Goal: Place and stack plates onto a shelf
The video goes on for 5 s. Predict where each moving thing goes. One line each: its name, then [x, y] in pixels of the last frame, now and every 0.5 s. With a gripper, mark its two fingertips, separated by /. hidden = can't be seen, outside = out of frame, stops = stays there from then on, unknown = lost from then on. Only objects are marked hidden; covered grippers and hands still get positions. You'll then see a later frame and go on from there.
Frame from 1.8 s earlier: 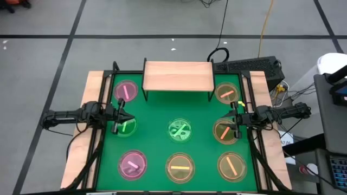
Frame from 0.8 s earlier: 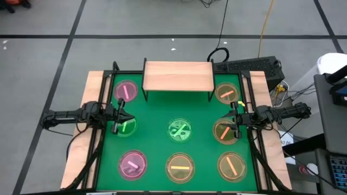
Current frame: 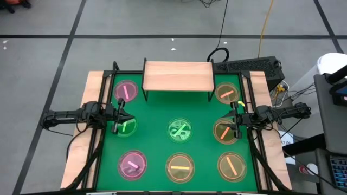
robot's right gripper: [220, 125]/[219, 120] [220, 125]/[219, 120] [220, 125]/[219, 120] [222, 123]/[221, 118] [227, 114]/[226, 109] [206, 118]/[206, 113] [195, 136]/[194, 131] [191, 148]/[191, 144] [188, 159]/[188, 155] stops

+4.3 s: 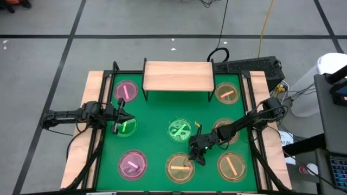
orange translucent plate: [180, 168] [180, 168] [180, 168] [179, 161] [173, 129] [167, 97] [160, 74] [160, 78] stops
robot's left gripper: [134, 118]/[134, 118] [134, 118]/[134, 118] [134, 118]/[134, 118] [134, 118]/[134, 118] [134, 118]/[134, 118] [134, 118]/[134, 118] [134, 118]/[134, 118] [134, 118]/[134, 118] [134, 118]/[134, 118] [134, 118]/[134, 118] [126, 112]/[126, 113]
robot's right gripper: [188, 160]/[188, 156] [187, 156]/[188, 152] [188, 158]/[188, 154] [187, 159]/[187, 156] [184, 156]/[184, 156] [175, 103]/[175, 103] [169, 64]/[169, 64] [168, 67]/[170, 65] [173, 62]/[176, 58] [189, 100]/[190, 95] [194, 110]/[194, 105]

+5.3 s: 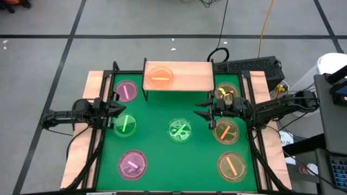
green translucent plate: [125, 125] [125, 125] [125, 125] [125, 125] [125, 125] [125, 125] [125, 125] [129, 122] [148, 105] [163, 77] [162, 77]
robot's left gripper: [126, 107]/[125, 107] [135, 106]/[135, 106] [138, 125]/[138, 125] [134, 131]/[134, 133] [133, 133]/[133, 135] [133, 131]/[134, 137] [132, 130]/[133, 135] [132, 132]/[132, 132] [148, 116]/[148, 116] [157, 85]/[157, 85] [158, 84]/[158, 85]

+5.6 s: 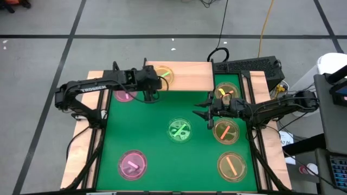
orange translucent plate: [227, 93] [227, 93] [227, 93] [227, 92] [227, 91] [231, 86] [222, 76] [193, 71] [172, 73] [160, 76] [160, 76]
robot's left gripper: [158, 82]/[158, 86] [149, 92]/[149, 97] [150, 104]/[150, 108] stops
robot's right gripper: [192, 111]/[193, 105] [198, 109]/[199, 104] [213, 107]/[215, 104] [219, 105]/[222, 101] [223, 100]/[226, 96] [225, 97]/[225, 97] [218, 78]/[218, 78] [189, 75]/[189, 75] [160, 83]/[160, 83] [157, 84]/[157, 84] [160, 86]/[162, 81]

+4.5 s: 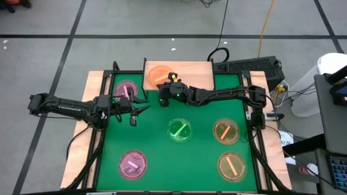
green translucent plate: [179, 130] [179, 130] [179, 130] [179, 130] [179, 130] [179, 130] [179, 130] [178, 127] [179, 117] [173, 100] [164, 77]
robot's left gripper: [150, 101]/[150, 106] [150, 102]/[150, 107] [153, 113]/[153, 118] [168, 133]/[167, 137] [172, 145]/[170, 148] [172, 140]/[170, 143] [172, 137]/[170, 140] [173, 137]/[172, 137] [172, 130]/[172, 130] [166, 114]/[166, 114] [156, 89]/[156, 89]
robot's right gripper: [157, 84]/[157, 84] [160, 86]/[162, 81] [186, 97]/[189, 92] [209, 103]/[212, 98] stops

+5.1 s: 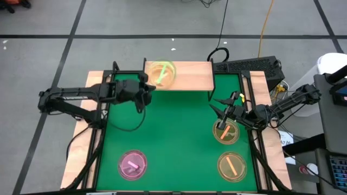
robot's left gripper: [156, 87]/[156, 87] [157, 81]/[157, 81] [157, 82]/[157, 83] [159, 83]/[158, 85] [157, 83]/[156, 85] [149, 87]/[149, 90] [149, 109]/[148, 111] [151, 115]/[150, 118] [151, 116]/[150, 118] [150, 115]/[150, 118] [152, 120]/[152, 123]
robot's right gripper: [210, 104]/[213, 99] [210, 104]/[213, 99] [210, 104]/[213, 99] [210, 104]/[212, 99] [210, 105]/[212, 99] [209, 106]/[211, 101] [205, 109]/[207, 103] [201, 109]/[203, 104] [195, 125]/[196, 120] [201, 133]/[202, 129] [211, 142]/[212, 138]

